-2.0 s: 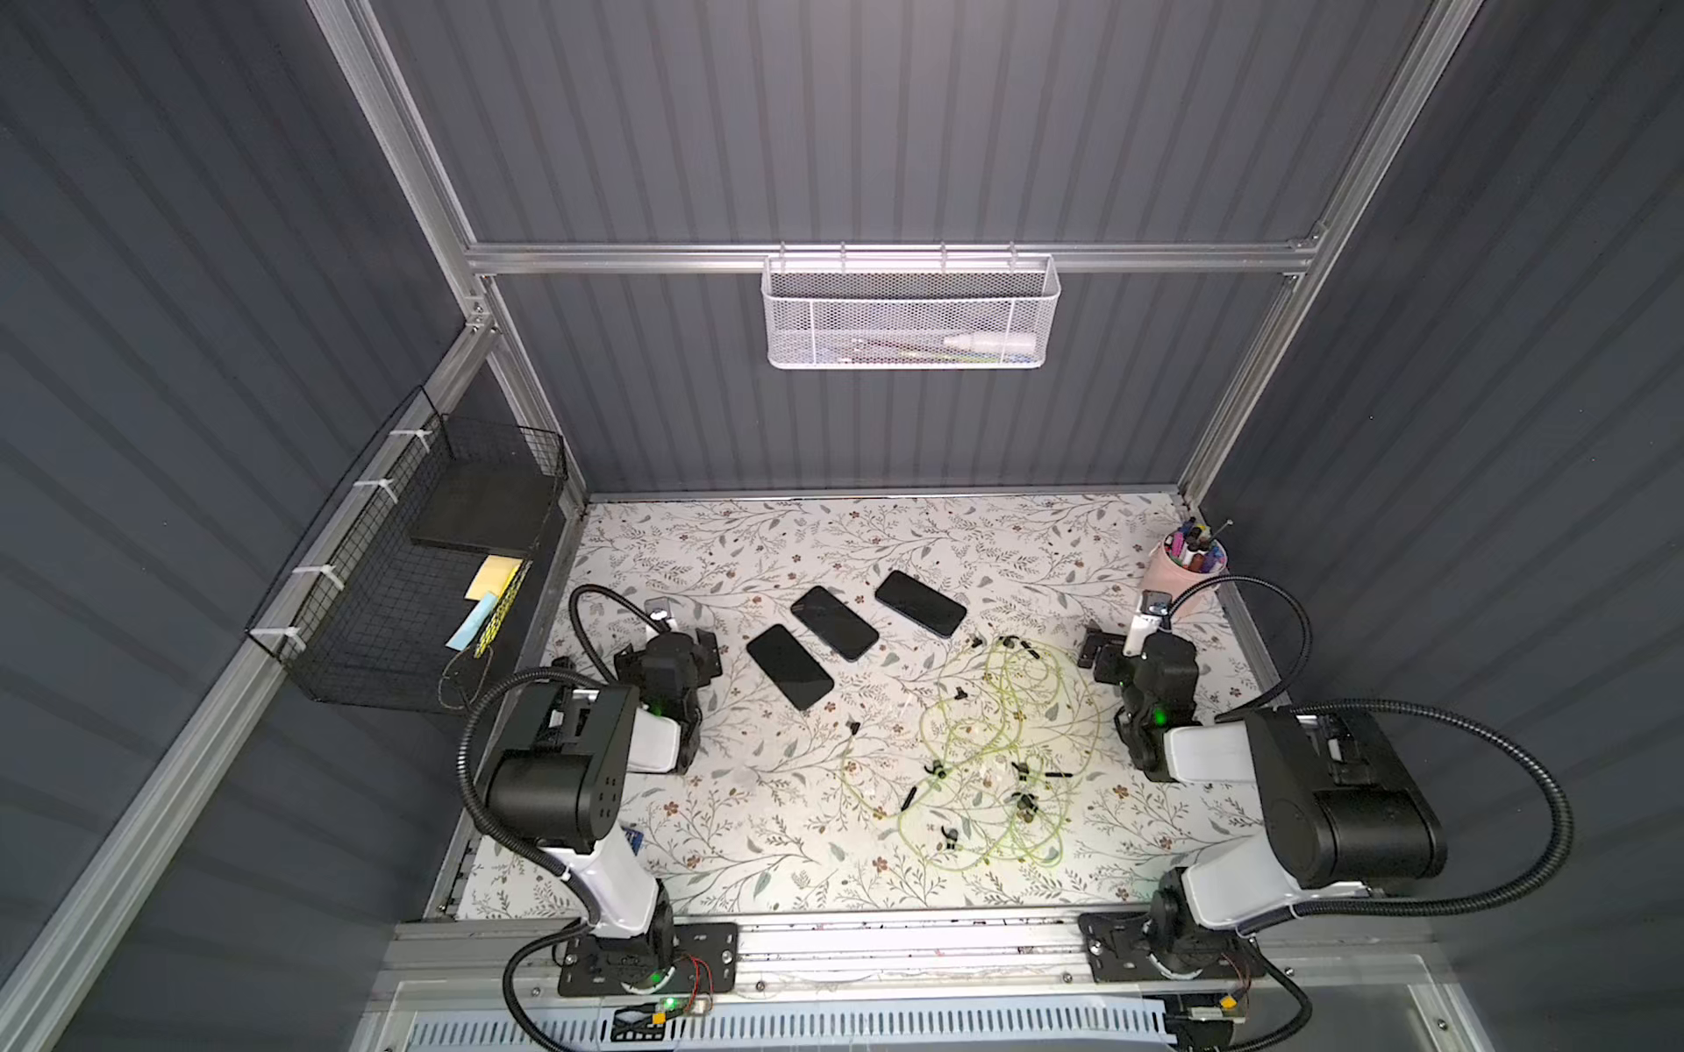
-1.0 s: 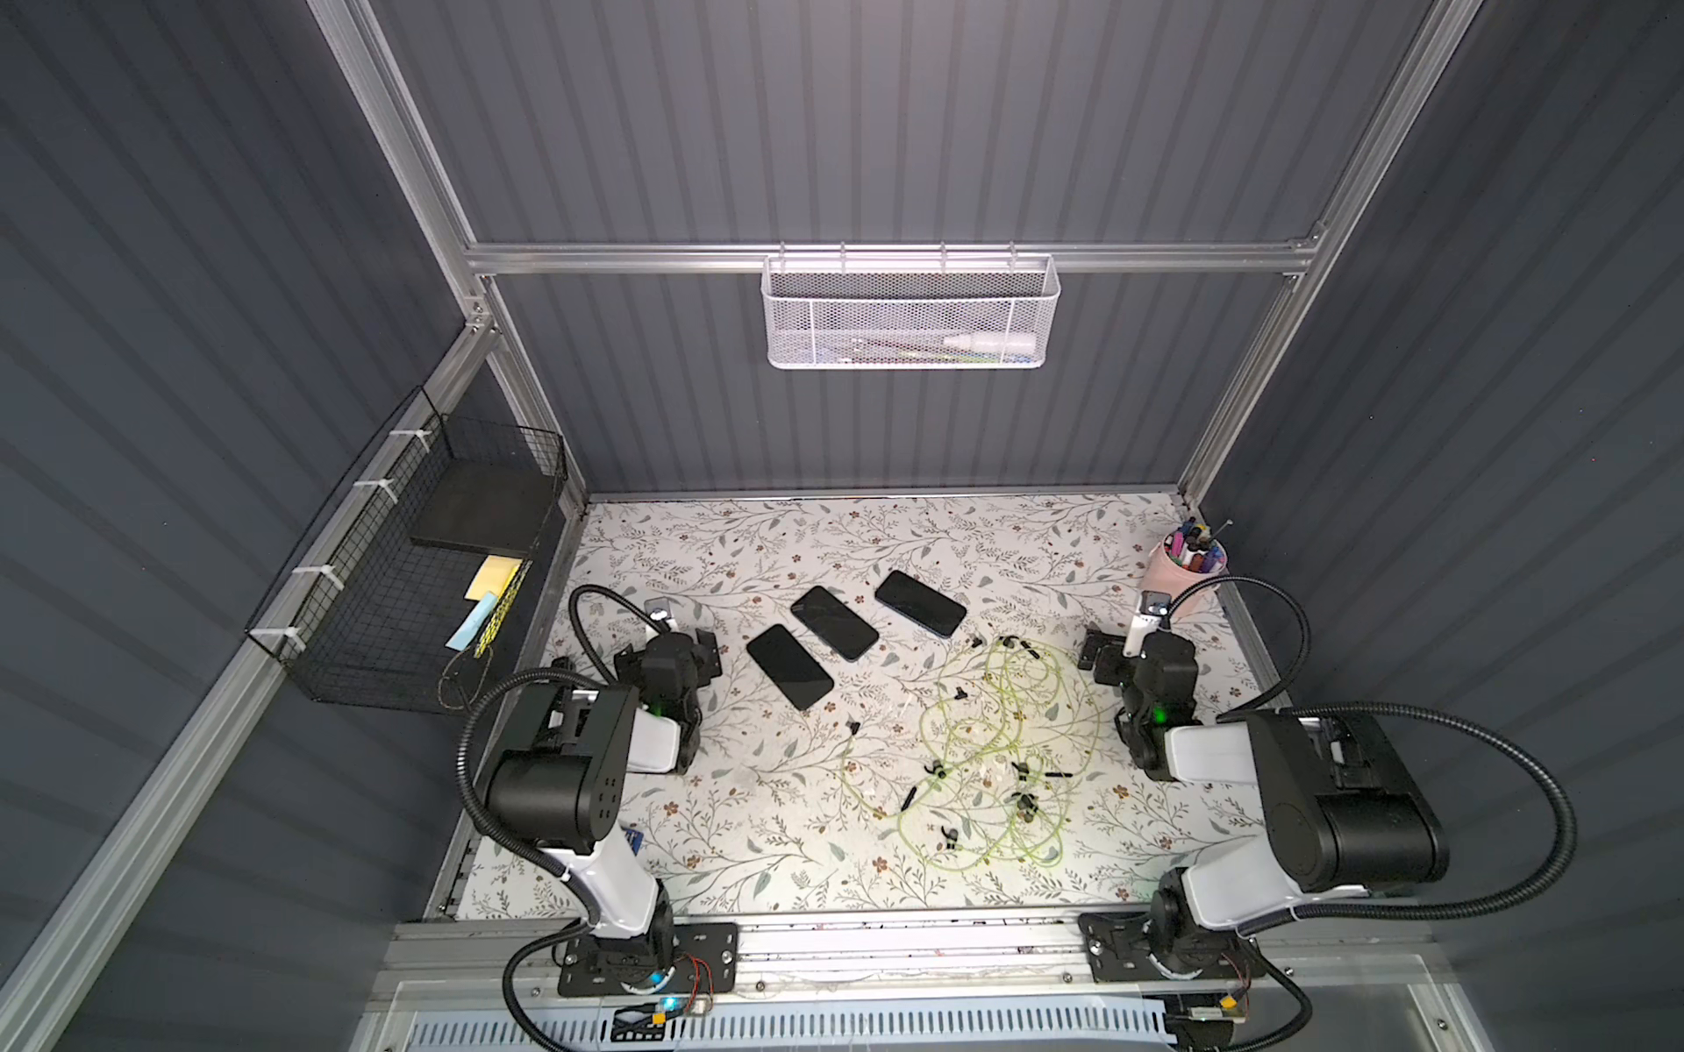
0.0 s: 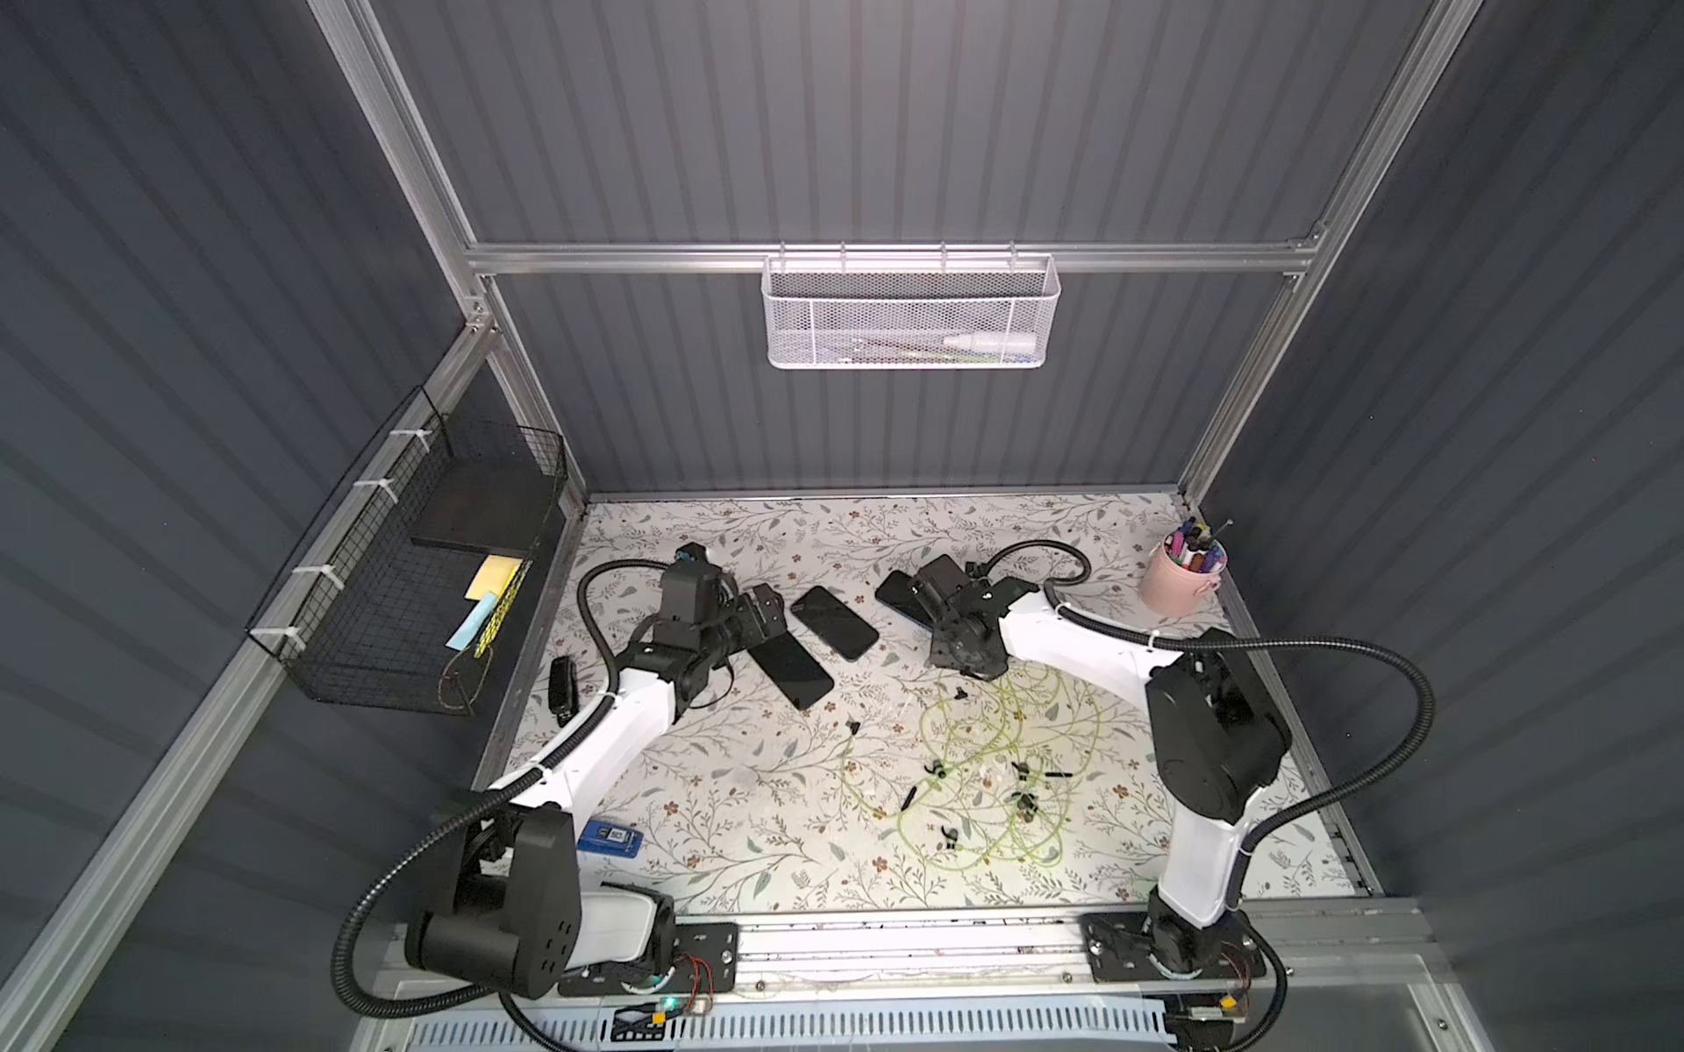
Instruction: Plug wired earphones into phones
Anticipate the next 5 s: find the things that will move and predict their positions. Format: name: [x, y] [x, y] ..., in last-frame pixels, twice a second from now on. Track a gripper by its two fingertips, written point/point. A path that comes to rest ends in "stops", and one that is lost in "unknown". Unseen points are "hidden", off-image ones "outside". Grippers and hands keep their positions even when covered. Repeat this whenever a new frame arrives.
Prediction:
robot's left gripper: [723, 624]/[778, 600] [724, 626]/[779, 603] [727, 628]/[781, 605] [775, 628]/[818, 602] [862, 641]/[886, 623] [908, 637]/[919, 626] [915, 645]/[923, 638] [919, 643]/[919, 642] [933, 635]/[934, 635] [958, 626]/[958, 626] [962, 618]/[962, 618]
robot's right gripper: [947, 645]/[973, 649] [951, 643]/[969, 647] [950, 642]/[967, 646] [958, 649]/[959, 649] [959, 654]/[959, 654] [935, 657]/[936, 657] [924, 657]/[925, 657] [924, 660]/[925, 660] [958, 641]/[980, 647] [970, 626]/[976, 632] [967, 624]/[970, 626]

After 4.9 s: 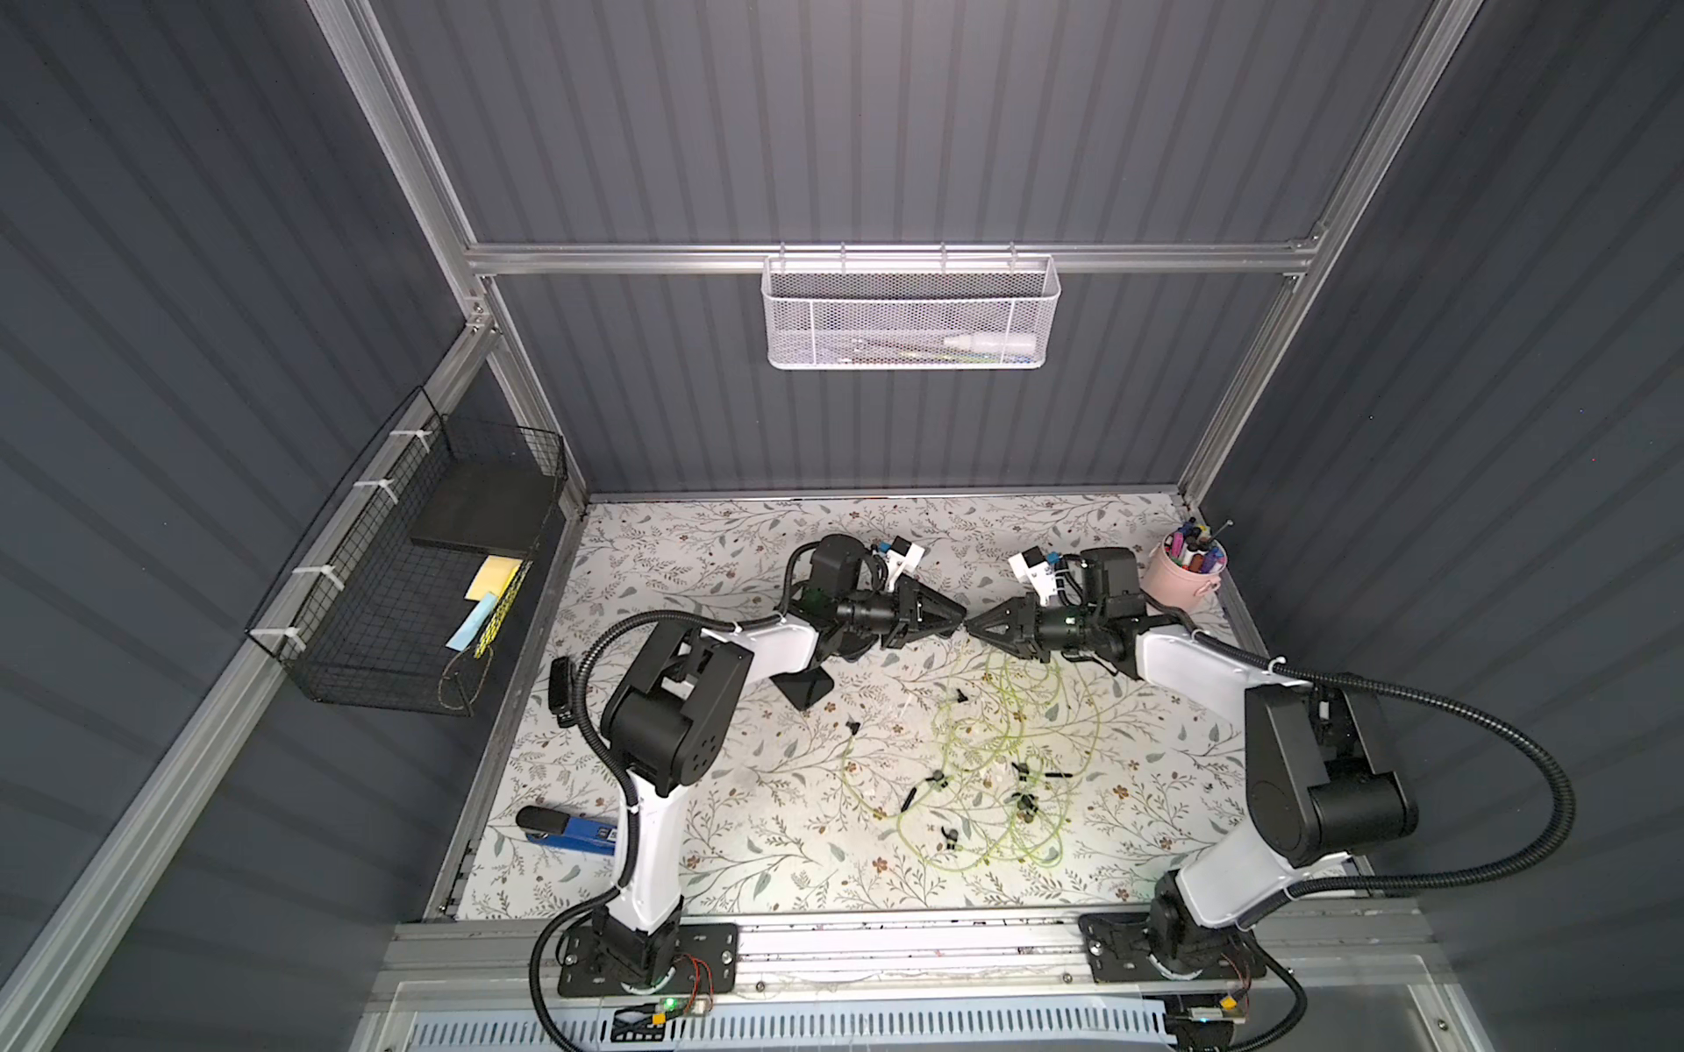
robot's left gripper: [961, 620]/[962, 619] [962, 615]/[963, 614] [962, 614]/[963, 614] [962, 614]/[963, 613] [937, 625]/[959, 604] [872, 614]/[905, 582] [872, 617]/[908, 583] [879, 608]/[922, 582] [874, 602]/[924, 596] [874, 607]/[923, 608] [877, 622]/[919, 621]
robot's right gripper: [968, 625]/[972, 629] [966, 618]/[967, 621] [965, 618]/[967, 620] [967, 618]/[967, 619] [974, 620]/[975, 621] [975, 597]/[976, 598] [959, 597]/[961, 598] [933, 611]/[934, 611] [927, 622]/[929, 623] [946, 637]/[948, 638] [959, 637]/[961, 638]

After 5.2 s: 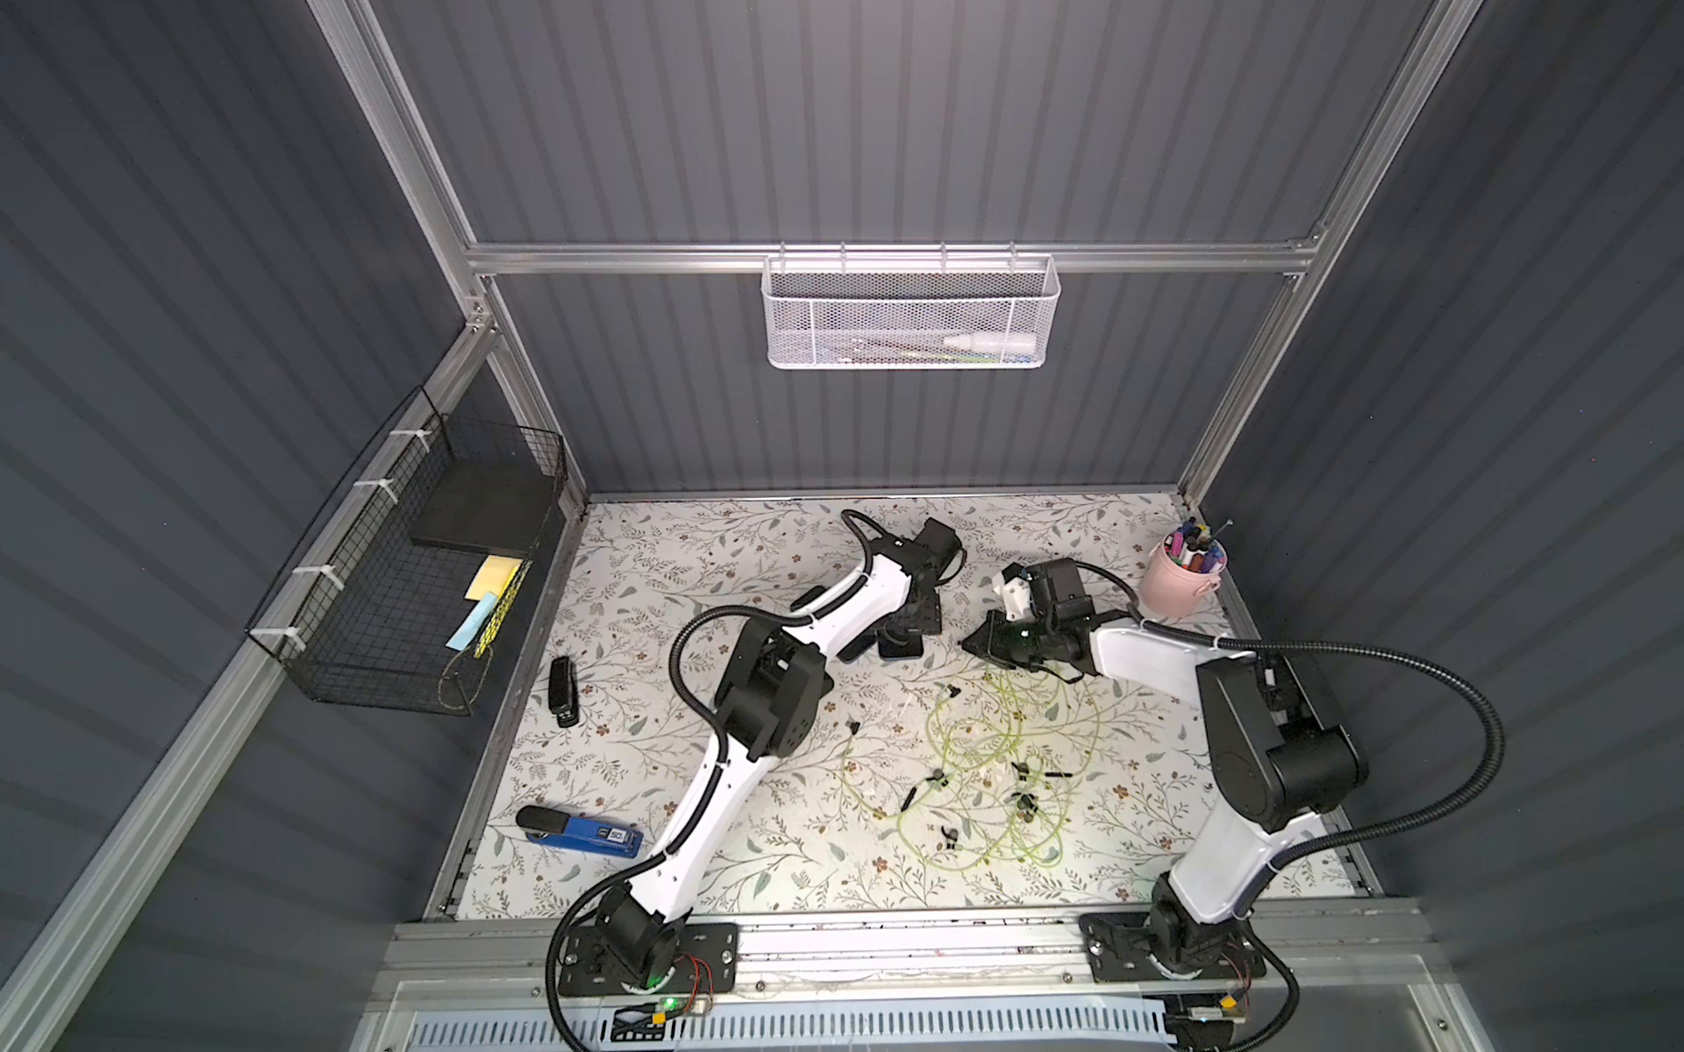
robot's left gripper: [875, 629]/[921, 630] [874, 632]/[918, 638] [869, 637]/[912, 639] [879, 640]/[920, 624] [895, 627]/[917, 586] [900, 638]/[907, 591] stops
robot's right gripper: [962, 640]/[964, 640] [968, 641]/[970, 641] [977, 654]/[979, 655] [987, 666]/[989, 666] [985, 645]/[987, 644] [952, 642]/[954, 641] [943, 627]/[945, 626] [940, 624]/[943, 623] stops

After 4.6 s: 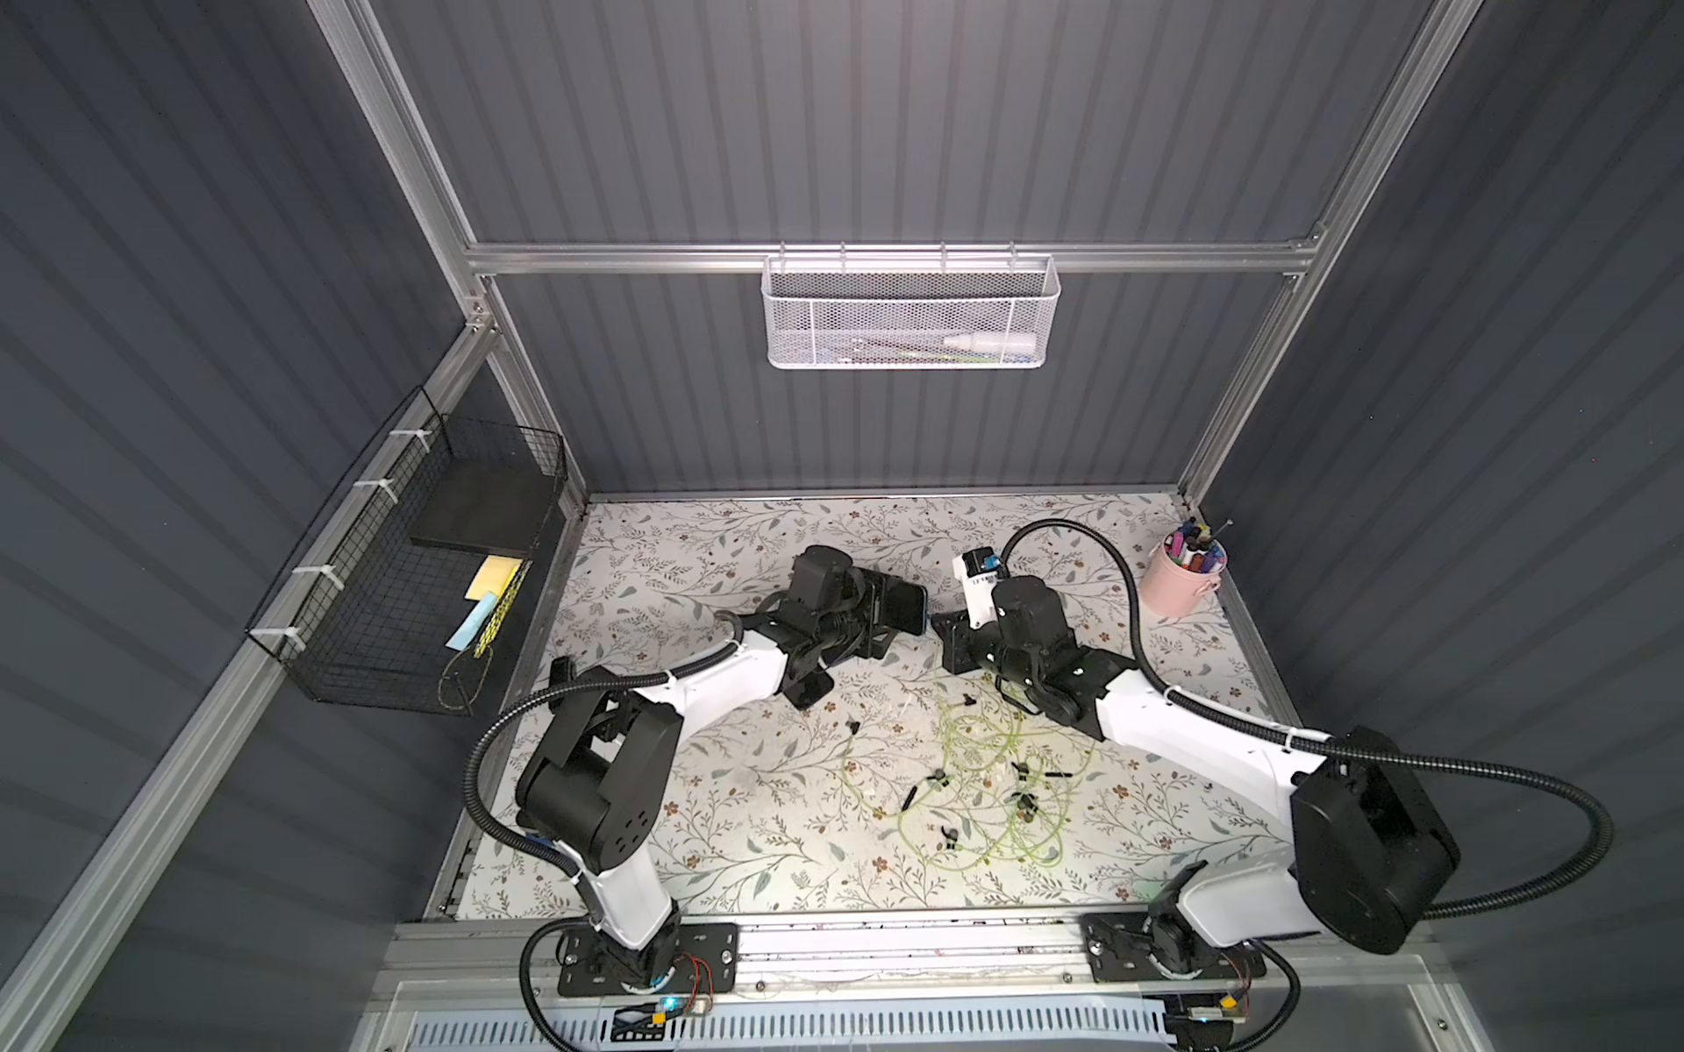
robot's left gripper: [898, 628]/[902, 581] [899, 624]/[902, 578] [899, 624]/[902, 579] [901, 628]/[904, 583] [908, 629]/[913, 584] [904, 618]/[913, 575] [900, 605]/[921, 569] [895, 610]/[921, 579] [895, 610]/[926, 574] [859, 603]/[895, 570] [824, 604]/[868, 582]
robot's right gripper: [933, 618]/[935, 617] [933, 614]/[935, 614] [932, 611]/[934, 610] [927, 614]/[929, 614] [932, 611]/[946, 609] [965, 616]/[986, 616] [1007, 680]/[1026, 683] [1010, 699]/[1030, 701] [1005, 703]/[1031, 710] [959, 690]/[978, 695] [934, 697]/[957, 702]

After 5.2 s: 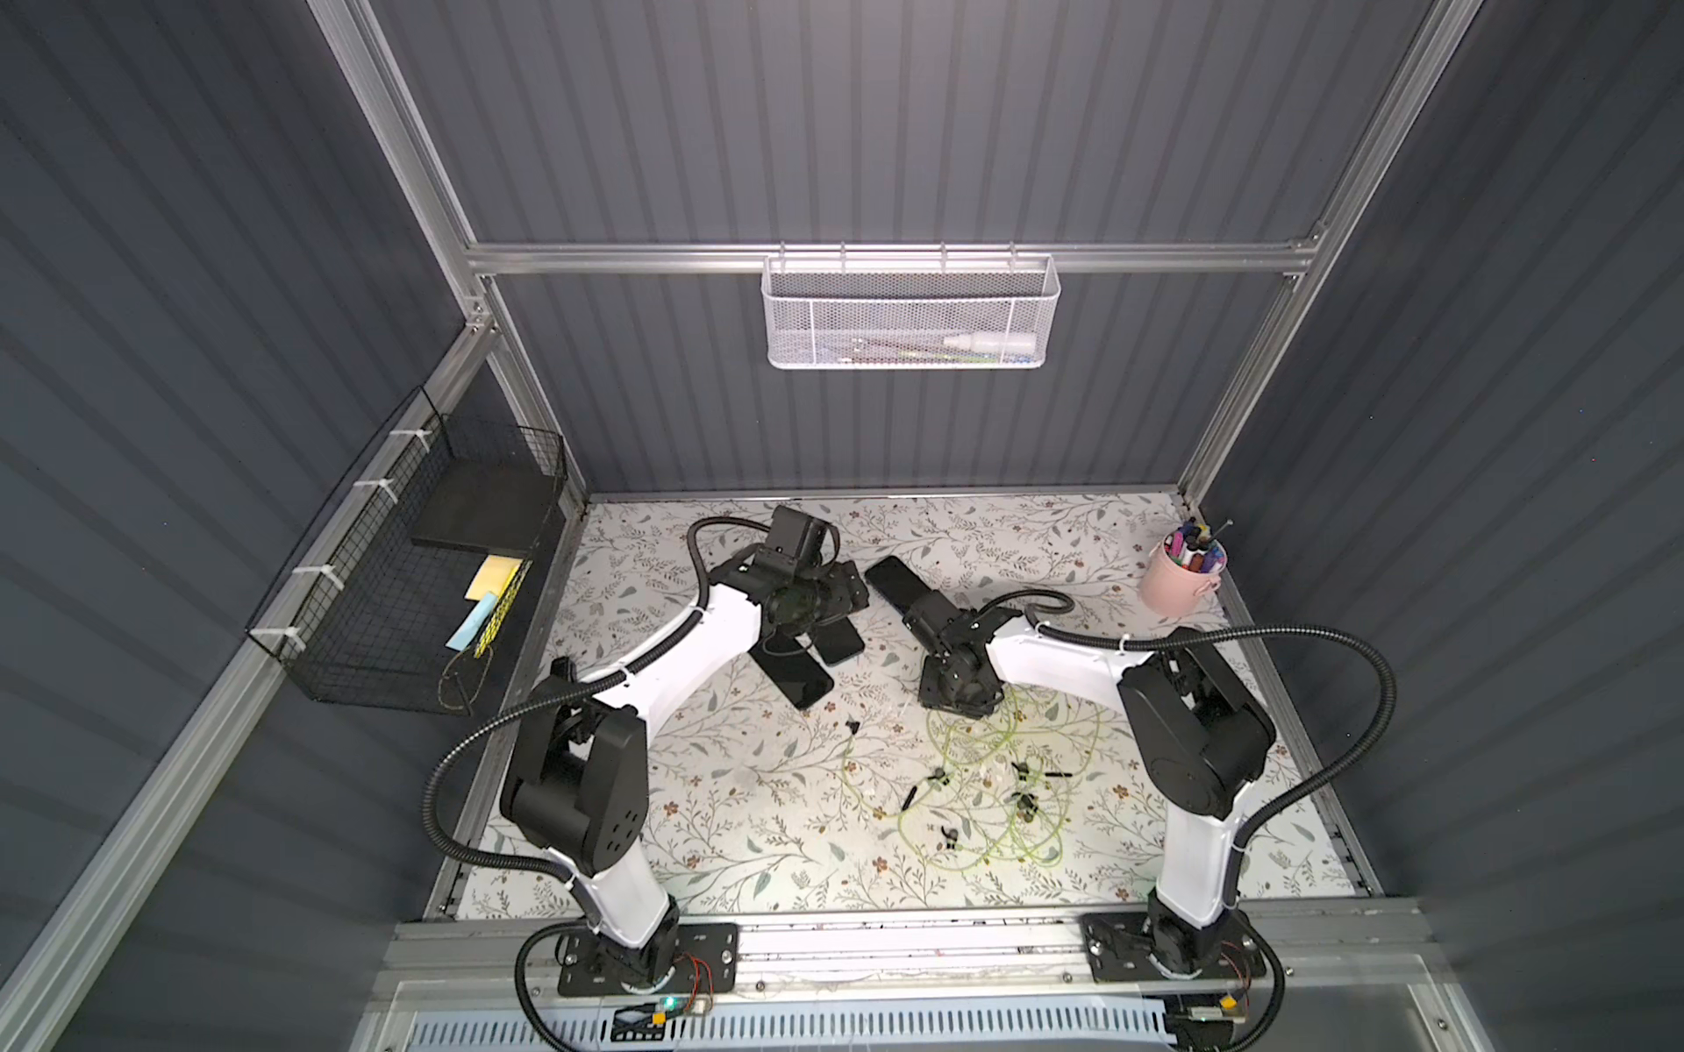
robot's left gripper: [820, 611]/[865, 592] [816, 608]/[863, 591] [844, 611]/[884, 594] [888, 644]/[906, 631] [893, 643]/[903, 636] [898, 641]/[900, 639] [910, 637]/[910, 637] [932, 617]/[933, 616] stops
robot's right gripper: [930, 694]/[954, 700] [943, 697]/[948, 697] [943, 691]/[944, 691] [920, 667]/[921, 667] [907, 660]/[908, 660] [902, 662]/[902, 662] [941, 641]/[953, 648] [949, 623]/[953, 630] [944, 617]/[947, 624] stops

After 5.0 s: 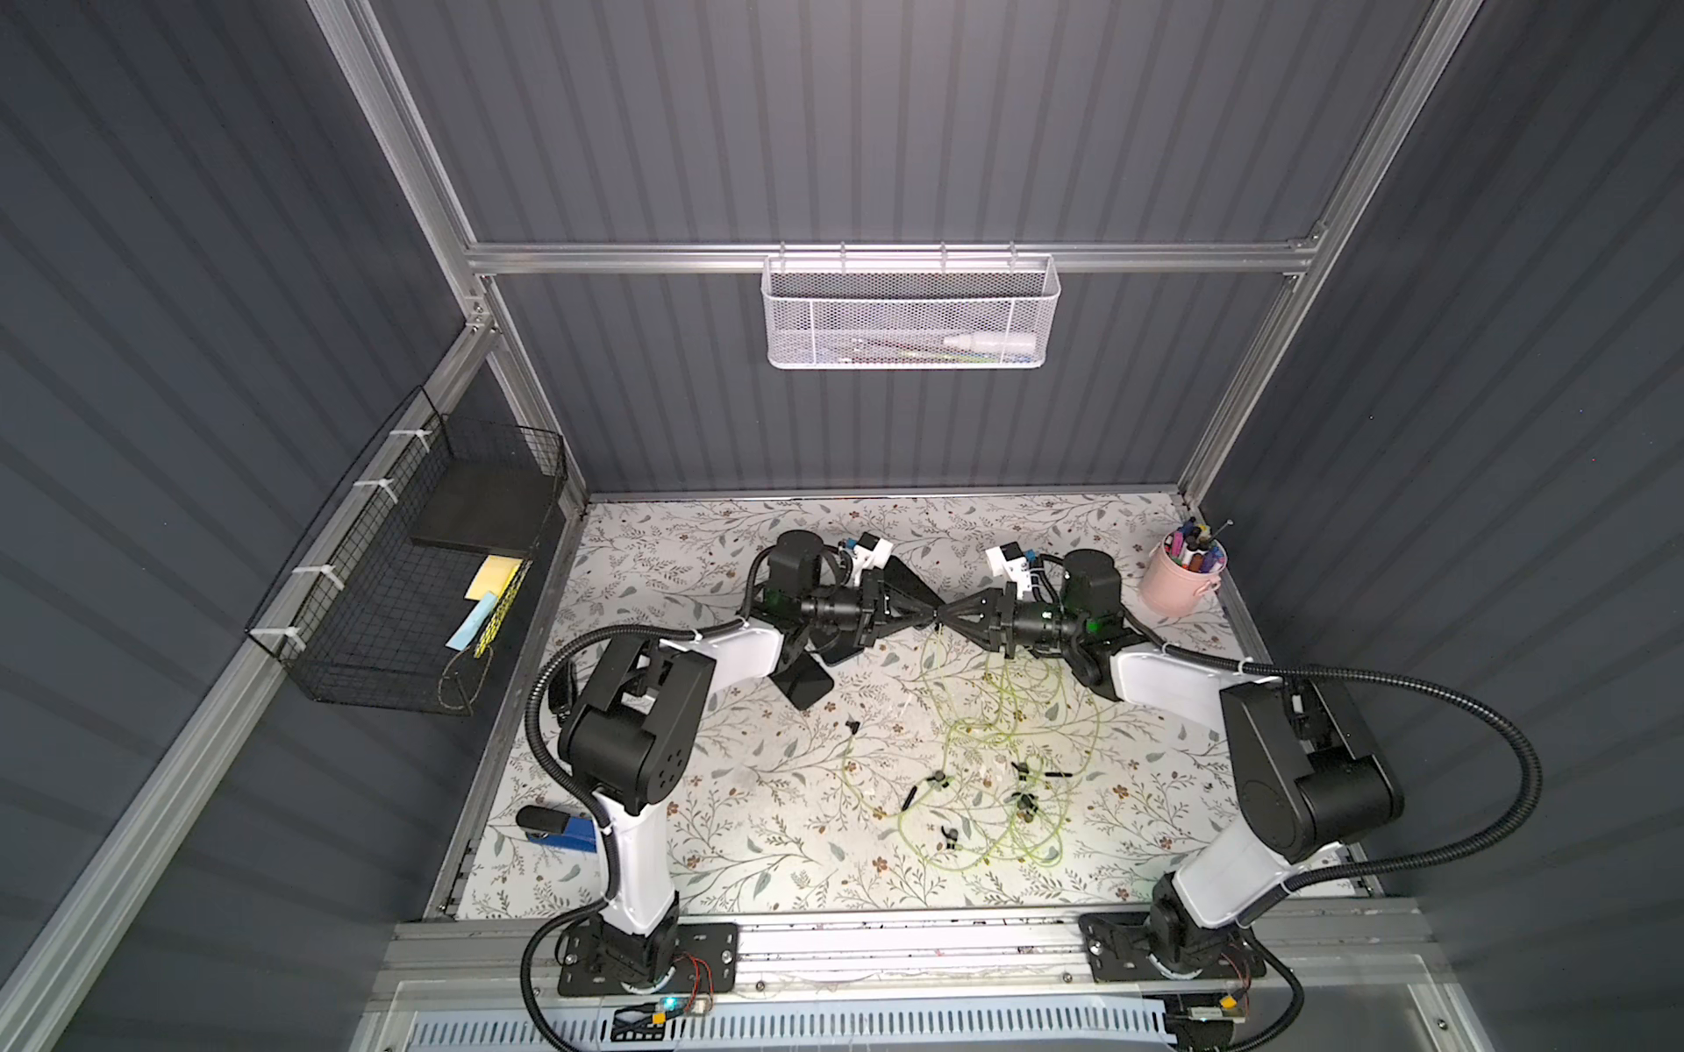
black smartphone: [826, 626] [826, 626] [826, 626] [826, 626] [826, 626] [826, 626] [826, 626] [830, 632] [851, 609] [867, 593] [869, 595]
robot's left gripper: [933, 613]/[933, 613] [918, 631]/[932, 609] [813, 602]/[854, 576] [798, 634]/[839, 617] [807, 639]/[847, 624] [807, 637]/[849, 621] [809, 639]/[848, 625] [813, 642]/[852, 624] [844, 598]/[874, 561] [861, 617]/[880, 573] [866, 622]/[880, 576]
robot's right gripper: [939, 614]/[940, 618] [940, 620]/[940, 621] [954, 648]/[955, 648] [959, 680]/[960, 681] [961, 696]/[962, 696] [962, 697]/[964, 698] [963, 699]/[965, 700] [964, 698]/[966, 698] [950, 668]/[952, 667] [923, 630]/[925, 629] [918, 623]/[920, 622]

